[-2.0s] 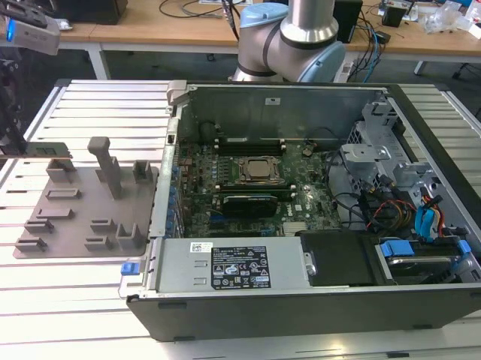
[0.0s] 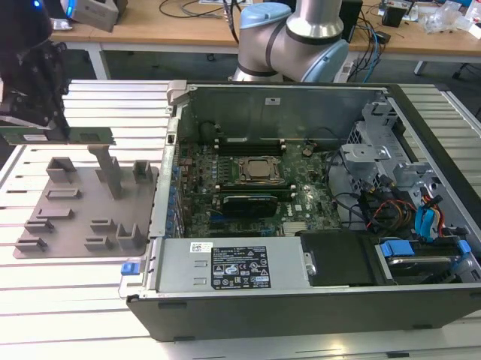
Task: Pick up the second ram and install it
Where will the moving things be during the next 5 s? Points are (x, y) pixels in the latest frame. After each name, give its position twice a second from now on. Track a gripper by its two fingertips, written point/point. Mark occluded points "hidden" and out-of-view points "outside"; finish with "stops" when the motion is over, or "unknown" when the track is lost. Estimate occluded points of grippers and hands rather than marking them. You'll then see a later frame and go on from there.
green RAM stick: (57, 136) (75, 136) (93, 136) (112, 136) (134, 136) (156, 136) (175, 136) (195, 137) (214, 137) (233, 137) (241, 143)
gripper: (64, 135)/(63, 137) (85, 135)/(84, 137) (102, 135)/(101, 137) (129, 135)/(128, 137) (148, 135)/(148, 137) (167, 135)/(167, 137) (186, 134)/(185, 136) (197, 136)/(197, 138) (218, 140)/(217, 142) (235, 135)/(235, 137) (242, 140)/(242, 142)

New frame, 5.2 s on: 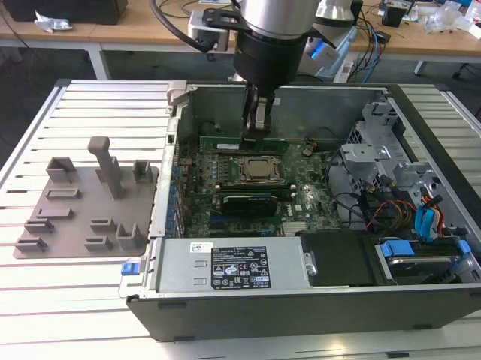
green RAM stick: (244, 146) (251, 146) (255, 146) (256, 147) (256, 149) (256, 155) (255, 161) (254, 165) (254, 167) stops
gripper: (247, 145)/(247, 147) (251, 145)/(251, 147) (256, 145)/(256, 147) (257, 145)/(257, 147) (257, 149)/(257, 151) (256, 154)/(256, 156) (255, 161)/(255, 163) (255, 165)/(255, 166) stops

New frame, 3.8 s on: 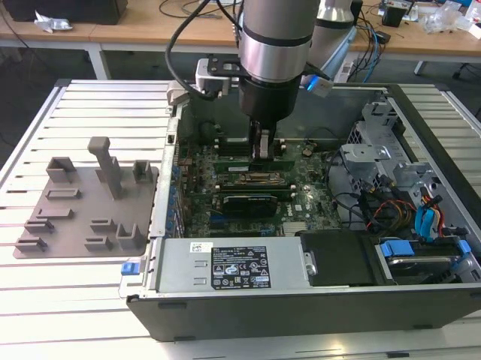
green RAM stick: (254, 167) (253, 168) (253, 168) (252, 169) (252, 169) (254, 172) (257, 175) (259, 177) (259, 180) stops
gripper: (255, 166)/(255, 167) (254, 166)/(254, 168) (253, 163)/(253, 165) (253, 165)/(253, 167) (253, 168)/(253, 170) (252, 171)/(252, 173) (257, 174)/(257, 176) (259, 176)/(259, 177) (258, 178)/(258, 180) stops

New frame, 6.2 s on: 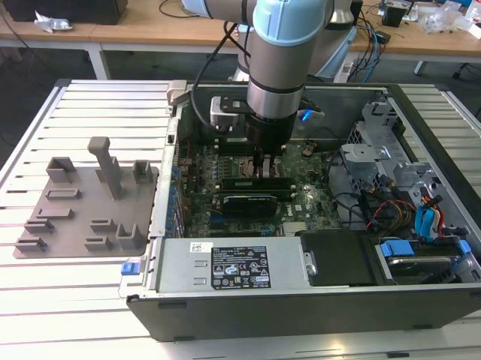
gripper: (258, 182)/(258, 183) (257, 182)/(257, 184) (256, 183)/(256, 184) (256, 184)/(256, 185) (256, 184)/(256, 186) (258, 170)/(258, 173) (259, 166)/(259, 166) (261, 166)/(261, 166) (279, 169)/(279, 169) (283, 178)/(283, 178) (282, 180)/(282, 180)

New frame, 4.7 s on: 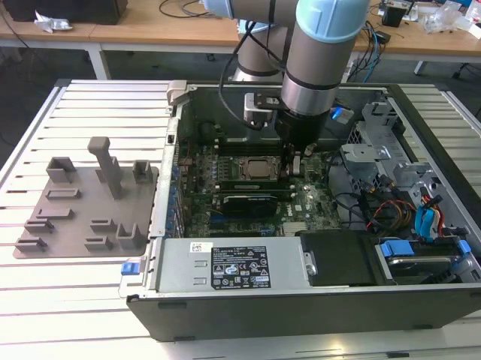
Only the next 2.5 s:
gripper: (282, 180)/(282, 180) (282, 179)/(282, 179) (261, 179)/(261, 179) (242, 180)/(242, 180) (239, 181)/(239, 181) (243, 180)/(243, 180)

